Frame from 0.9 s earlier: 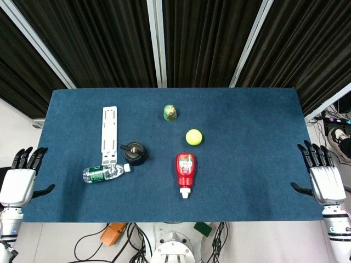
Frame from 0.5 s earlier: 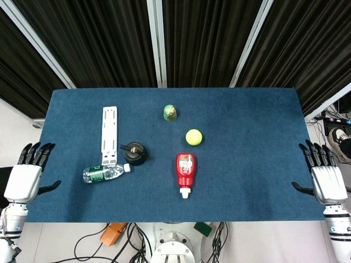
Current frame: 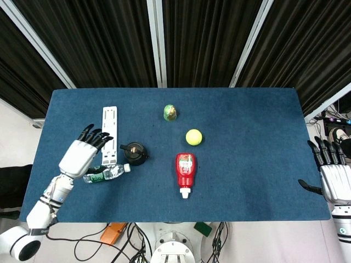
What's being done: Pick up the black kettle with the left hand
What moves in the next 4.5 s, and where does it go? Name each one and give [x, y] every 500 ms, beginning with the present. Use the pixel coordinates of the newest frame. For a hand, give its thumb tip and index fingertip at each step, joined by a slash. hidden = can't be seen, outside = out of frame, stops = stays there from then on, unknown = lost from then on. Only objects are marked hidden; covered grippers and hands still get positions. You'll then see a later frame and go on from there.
black kettle: [135, 154] [135, 154] [135, 154] [135, 154] [135, 154] [134, 154] [130, 151] [125, 149] [119, 148] [114, 144]
left robot hand: [106, 167]/[113, 138] [131, 167]/[141, 141] [131, 167]/[138, 145] [133, 169]/[137, 148] [137, 171]/[137, 150] [148, 160]/[137, 150] [145, 152]/[134, 147] [139, 143]/[129, 144] [130, 141]/[124, 142] [126, 138]/[120, 139]
right robot hand: [299, 180]/[308, 141] [299, 181]/[308, 141] [298, 181]/[306, 141] [296, 181]/[305, 141] [296, 180]/[305, 140] [296, 179]/[305, 140] [297, 180]/[306, 141] [294, 182]/[303, 143] [288, 185]/[294, 146] [288, 186]/[294, 147]

